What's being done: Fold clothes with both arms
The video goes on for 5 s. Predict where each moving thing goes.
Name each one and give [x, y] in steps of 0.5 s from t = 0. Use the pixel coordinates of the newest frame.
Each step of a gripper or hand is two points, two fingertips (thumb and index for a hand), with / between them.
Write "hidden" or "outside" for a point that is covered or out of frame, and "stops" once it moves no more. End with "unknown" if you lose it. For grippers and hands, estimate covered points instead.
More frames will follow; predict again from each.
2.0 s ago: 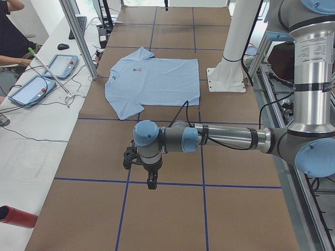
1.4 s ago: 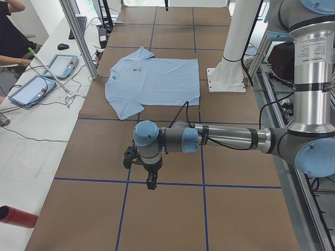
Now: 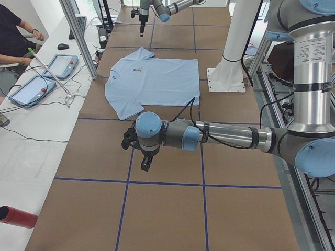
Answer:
hand on the left: [31, 60]/[29, 65] [32, 58]/[32, 61] [32, 56]/[33, 59] [32, 56]/[33, 59] [32, 56]/[33, 59] [32, 56]/[33, 59] [32, 56]/[33, 59] [32, 56]/[33, 59] [27, 54]/[28, 57] [20, 52]/[23, 55] [18, 51]/[21, 55]
hand on the right: [38, 39]/[42, 40] [38, 45]/[41, 47] [38, 49]/[40, 52] [38, 49]/[40, 52] [38, 49]/[40, 52] [38, 49]/[40, 52] [38, 49]/[40, 52] [38, 49]/[40, 52] [26, 49]/[28, 53] [14, 48]/[16, 54] [9, 49]/[10, 55]
robot's left gripper: [148, 166]/[154, 149] [148, 167]/[154, 150] [148, 167]/[154, 150] [148, 167]/[154, 149] [147, 166]/[154, 148] [147, 165]/[153, 148] [140, 148]/[147, 132] [134, 121]/[138, 107] [119, 118]/[121, 107] [118, 121]/[119, 111] [120, 120]/[121, 114]
robot's right gripper: [142, 38]/[144, 34] [138, 47]/[140, 43] [140, 50]/[141, 47] [142, 49]/[142, 49] [139, 57]/[139, 57] [131, 67]/[132, 66] [130, 72]/[132, 70] [140, 62]/[144, 60] [149, 53]/[153, 53] [151, 55]/[155, 55] [151, 56]/[155, 55]

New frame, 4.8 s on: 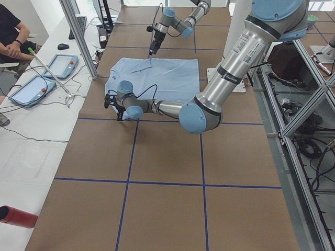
hand on the left: [17, 50]/[19, 54] [20, 51]/[23, 55] [24, 52]/[26, 56] stops
hand on the right: [7, 48]/[9, 54] [11, 49]/[12, 55] [15, 51]/[15, 56] stops
robot's left gripper: [119, 120]/[120, 112] [120, 115]/[120, 114] [124, 101]/[124, 101] [128, 91]/[128, 91] [128, 87]/[128, 83] [143, 80]/[142, 70] [153, 79]/[152, 68] stops
robot's right gripper: [151, 56]/[155, 55] [151, 56]/[155, 55] [151, 56]/[155, 55] [152, 57]/[155, 56] [152, 57]/[156, 56] [161, 58]/[165, 56] [180, 59]/[183, 54] [189, 62]/[194, 58] [191, 63]/[195, 60] [193, 62]/[196, 59] [194, 61]/[197, 59]

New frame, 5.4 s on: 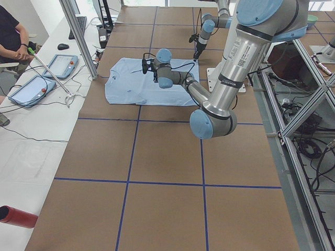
light blue T-shirt: [153, 82] [153, 82] [153, 82] [153, 82] [153, 82] [153, 82] [153, 82] [155, 80] [155, 79] [152, 79] [145, 79]
robot's left gripper: [154, 80]/[153, 69] [154, 81]/[153, 70] [169, 86]/[167, 76] [190, 100]/[186, 91] [195, 105]/[191, 98] [198, 106]/[194, 100] [198, 104]/[196, 101] [198, 99]/[198, 98] [204, 90]/[204, 90] [194, 84]/[194, 83] [155, 83]/[155, 82]
robot's right gripper: [195, 62]/[197, 59] [197, 61]/[197, 61] [197, 59]/[197, 59] [196, 58]/[196, 58] [196, 58]/[196, 58] [196, 58]/[196, 58] [196, 58]/[196, 58] [196, 56]/[196, 56] [199, 49]/[199, 49] [191, 45]/[191, 45] [161, 45]/[162, 45]

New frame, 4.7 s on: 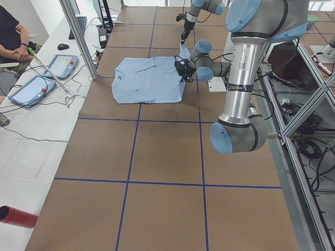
light blue T-shirt: [151, 79] [143, 80] [139, 80] stops
robot's left gripper: [183, 81]/[183, 81] [144, 86]/[144, 86] [125, 98]/[125, 98] [122, 98]/[122, 98] [122, 99]/[122, 99] [122, 101]/[121, 97] [125, 95]/[125, 91] [129, 92]/[128, 86] stops
robot's right gripper: [184, 45]/[184, 45] [152, 47]/[153, 47] [133, 54]/[134, 54] [130, 56]/[130, 56] [129, 56]/[129, 55] [129, 57]/[131, 55] [142, 51]/[145, 48] [154, 52]/[158, 49] [157, 57]/[162, 54] [158, 59]/[162, 56] [160, 58]/[161, 57]

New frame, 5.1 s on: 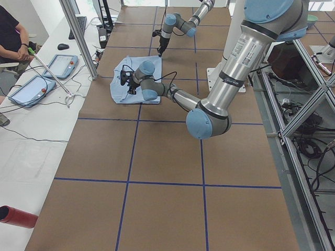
light blue T-shirt: [137, 81] [151, 75] [165, 70] [179, 64] [180, 64] [180, 64] [180, 64] [180, 64] [178, 65] [174, 68] [165, 73]
robot's left gripper: [129, 92]/[129, 86] [129, 90]/[129, 84] [131, 87]/[131, 80] [141, 81]/[140, 74] [171, 80]/[169, 73] [181, 87]/[178, 81] [180, 89]/[178, 84] [179, 90]/[176, 85] [177, 89]/[176, 87] [165, 88]/[165, 88] [141, 88]/[141, 87]
robot's right gripper: [160, 57]/[161, 57] [173, 48]/[173, 48] [201, 41]/[201, 41] [211, 46]/[213, 43] [191, 41]/[196, 38] [172, 39]/[179, 37] [171, 40]/[178, 38] [172, 41]/[178, 39] [172, 41]/[178, 39] [171, 41]/[178, 39] [167, 42]/[174, 40]

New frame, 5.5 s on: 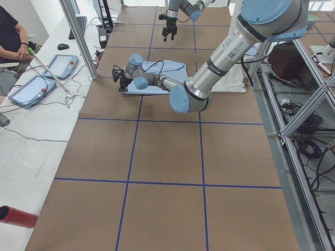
hand on the left: [26, 54]/[28, 58] [29, 55]/[31, 59] [33, 56]/[33, 60] stops
hand on the right: [17, 53]/[20, 59] [27, 51]/[30, 55] [36, 50]/[39, 52] stops
robot's left gripper: [121, 91]/[121, 91] [119, 91]/[119, 91] [116, 95]/[116, 95] [116, 89]/[116, 87] [121, 89]/[121, 85] [123, 93]/[122, 88] [123, 92]/[122, 87] [123, 91]/[122, 86] [123, 91]/[122, 86] [123, 89]/[123, 84] [128, 90]/[128, 84]
robot's right gripper: [166, 42]/[173, 41] [168, 47]/[174, 45] [168, 53]/[174, 51] [169, 58]/[173, 55] [174, 65]/[174, 61] [176, 69]/[173, 64] [176, 72]/[174, 66] [178, 72]/[175, 65] [176, 62]/[173, 56] [175, 57]/[171, 50] [166, 67]/[163, 60]

